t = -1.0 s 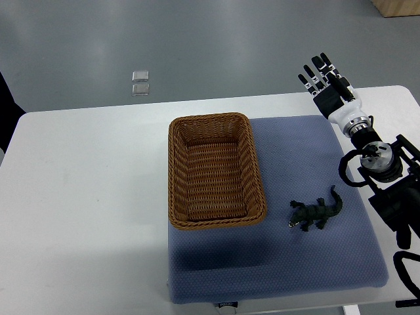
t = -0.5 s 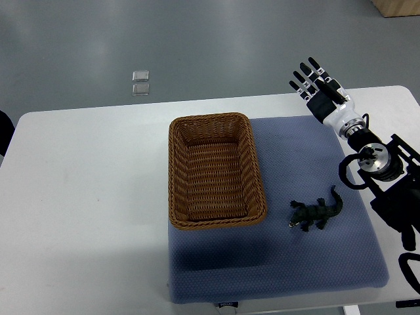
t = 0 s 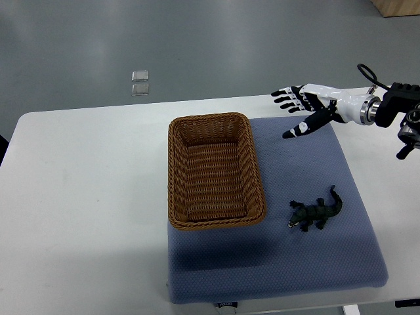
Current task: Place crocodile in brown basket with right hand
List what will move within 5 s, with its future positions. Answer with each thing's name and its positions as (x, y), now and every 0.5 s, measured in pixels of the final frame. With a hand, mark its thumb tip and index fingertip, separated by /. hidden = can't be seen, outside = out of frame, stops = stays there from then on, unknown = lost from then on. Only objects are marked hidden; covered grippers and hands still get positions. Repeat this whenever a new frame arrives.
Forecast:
dark green toy crocodile: (316, 211) (316, 211) (316, 211) (316, 211) (316, 211) (316, 211) (317, 208) (320, 197) (324, 168) (298, 138) (245, 140)
black and white robot hand: (284, 136)/(273, 94) (327, 174)/(299, 137) (330, 201)/(300, 164) (327, 216)/(297, 179) (326, 221)/(297, 186) (327, 223)/(301, 194) (328, 222)/(306, 198) (330, 207)/(312, 188) (336, 178)/(318, 159) (310, 147)/(293, 128) (253, 147)/(238, 129)

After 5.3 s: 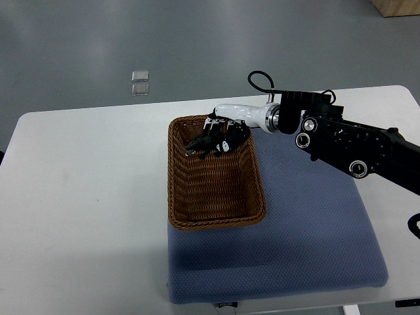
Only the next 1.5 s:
dark green toy crocodile: (212, 141) (214, 155) (211, 162) (210, 163)
black and white robot hand: (219, 148)/(205, 130) (220, 161)/(208, 143) (221, 148)/(202, 110) (284, 77)/(276, 36)

